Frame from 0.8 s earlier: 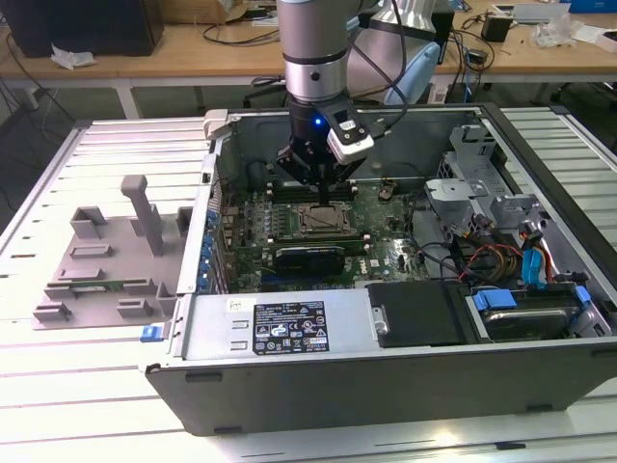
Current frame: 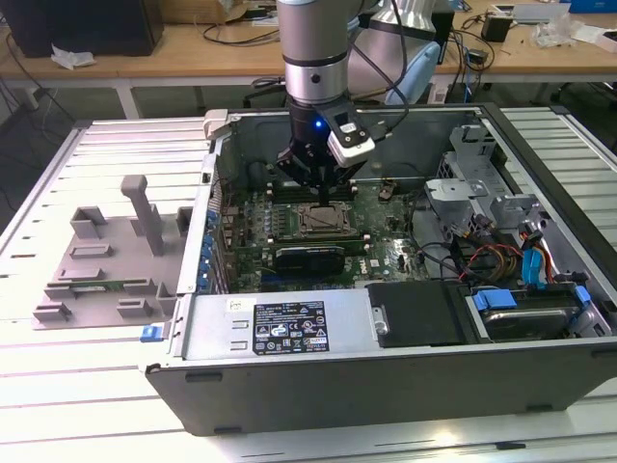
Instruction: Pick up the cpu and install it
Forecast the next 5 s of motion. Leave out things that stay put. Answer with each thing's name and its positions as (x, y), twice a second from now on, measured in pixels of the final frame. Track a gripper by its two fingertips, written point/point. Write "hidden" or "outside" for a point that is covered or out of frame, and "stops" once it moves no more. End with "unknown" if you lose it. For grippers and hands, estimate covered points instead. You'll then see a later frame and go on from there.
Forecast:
gripper: (325, 206)/(325, 206) (326, 212)/(326, 212) (327, 216)/(326, 216) (327, 222)/(326, 222) (323, 225)/(323, 225) (318, 227)/(318, 227) (310, 230)/(310, 230) (308, 233)/(307, 233) (306, 234)/(305, 234) (302, 234)/(302, 234) (301, 232)/(301, 232)

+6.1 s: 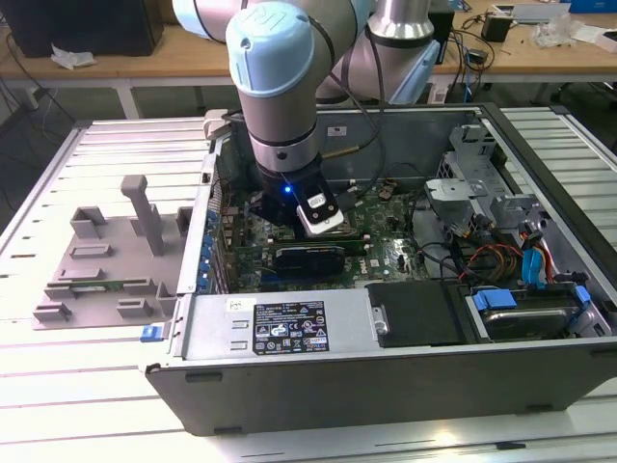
gripper: (301, 235)/(301, 235) (300, 233)/(300, 233) (299, 234)/(298, 234) (299, 231)/(298, 231) (299, 226)/(299, 226) (302, 229)/(301, 229) (317, 228)/(317, 228) (325, 222)/(325, 222) (328, 216)/(327, 216) (327, 210)/(327, 210) (327, 209)/(327, 209)

